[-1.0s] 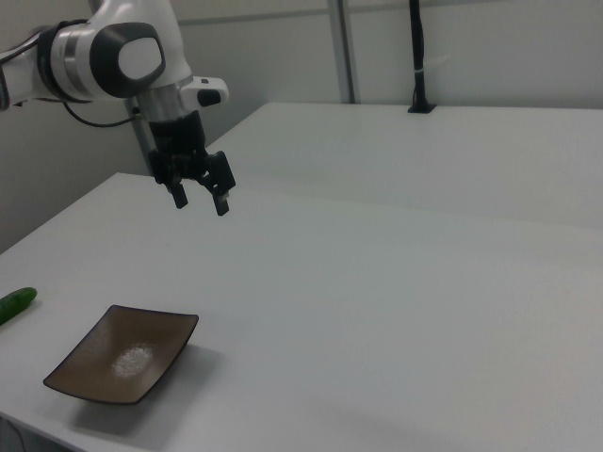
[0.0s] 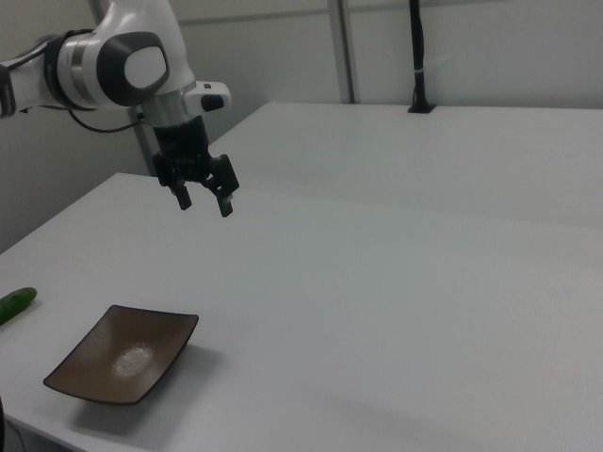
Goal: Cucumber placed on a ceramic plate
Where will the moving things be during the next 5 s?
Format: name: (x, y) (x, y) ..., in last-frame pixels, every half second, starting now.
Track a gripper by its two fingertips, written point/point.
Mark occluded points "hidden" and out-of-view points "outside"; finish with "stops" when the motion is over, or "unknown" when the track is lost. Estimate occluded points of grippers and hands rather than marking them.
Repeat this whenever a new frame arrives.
green cucumber: (9, 309) (9, 309) (9, 309) (9, 309) (9, 309) (9, 309) (8, 306) (7, 283) (28, 274) (65, 276) (102, 278)
gripper: (227, 214)/(189, 209) (198, 207)/(160, 199) (114, 207)/(78, 199) (40, 240)/(5, 231) (1, 286)/outside (5, 311)/outside outside (1, 310)/outside (28, 260)/(14, 257) (78, 248)/(61, 248) (114, 280)/(95, 283)

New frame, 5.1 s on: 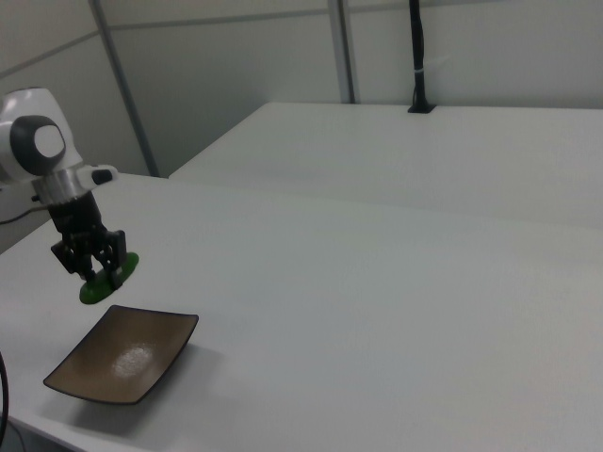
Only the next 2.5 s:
green cucumber: (109, 279) (116, 320) (122, 351) stops
gripper: (119, 290)/(100, 292) (123, 322)/(98, 326) (131, 304)/(90, 310) (176, 239)/(141, 237) (231, 218)/(197, 206) (238, 225)/(204, 212)

